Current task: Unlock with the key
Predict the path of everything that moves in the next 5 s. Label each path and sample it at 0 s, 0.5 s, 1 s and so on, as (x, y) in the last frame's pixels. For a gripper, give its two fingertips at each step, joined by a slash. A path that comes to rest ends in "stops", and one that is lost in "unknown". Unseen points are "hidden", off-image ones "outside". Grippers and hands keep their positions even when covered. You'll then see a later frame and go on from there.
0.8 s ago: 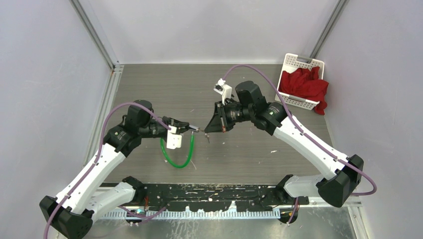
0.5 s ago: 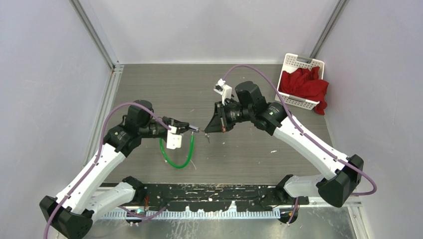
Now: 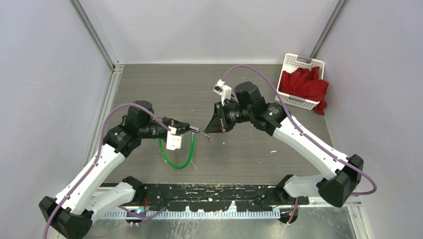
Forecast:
green cable lock: (178, 147) (178, 148) (178, 148) (178, 139) (182, 121) (186, 115) (190, 112) (193, 112) (195, 115) (196, 118) (195, 120)
small silver keys on a ring: (206, 135) (205, 136) (203, 136) (203, 133) (205, 128) (208, 125) (213, 121) (216, 116) (214, 108) (213, 103) (213, 104)
robot's left gripper: (189, 126)/(189, 128) (191, 127)/(190, 129) (190, 129)/(190, 131) (189, 125)/(189, 127) (195, 114)/(194, 116) (197, 111)/(197, 113) (199, 106)/(199, 107) (203, 106)/(203, 107) (200, 102)/(200, 104) (199, 98)/(199, 101) (198, 99)/(198, 101)
robot's right gripper: (206, 130)/(207, 130) (204, 131)/(204, 131) (203, 134)/(203, 134) (201, 132)/(201, 132) (207, 123)/(207, 124) (208, 122)/(208, 122) (211, 117)/(211, 117) (221, 105)/(218, 112) (228, 106)/(232, 106) (208, 132)/(214, 123) (208, 122)/(217, 115)

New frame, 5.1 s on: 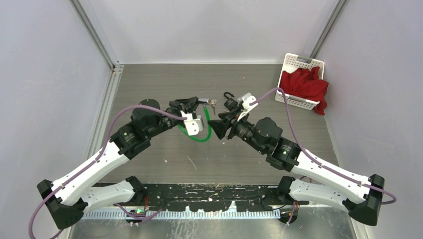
green cable lock: (195, 120) (195, 121) (196, 120) (195, 136) (191, 147) (192, 136) stops
small silver keys on a ring: (213, 104) (211, 98) (210, 94) hidden hidden (205, 106) (214, 108) stops
robot's left gripper: (197, 99)/(198, 101) (197, 97)/(198, 100) (195, 94)/(196, 97) (192, 109)/(193, 111) (188, 119)/(189, 121) (191, 97)/(193, 105) (180, 83)/(190, 98) (140, 108)/(158, 111) (140, 122)/(157, 123) (143, 119)/(160, 120) (143, 116)/(161, 117)
robot's right gripper: (208, 121)/(218, 114) (205, 123)/(206, 122) (210, 126)/(212, 125) (214, 139)/(217, 138) (226, 135)/(243, 135) (236, 121)/(255, 124) (250, 113)/(269, 118) (275, 112)/(294, 120) (285, 116)/(302, 125) (272, 115)/(290, 119) (271, 113)/(289, 117)

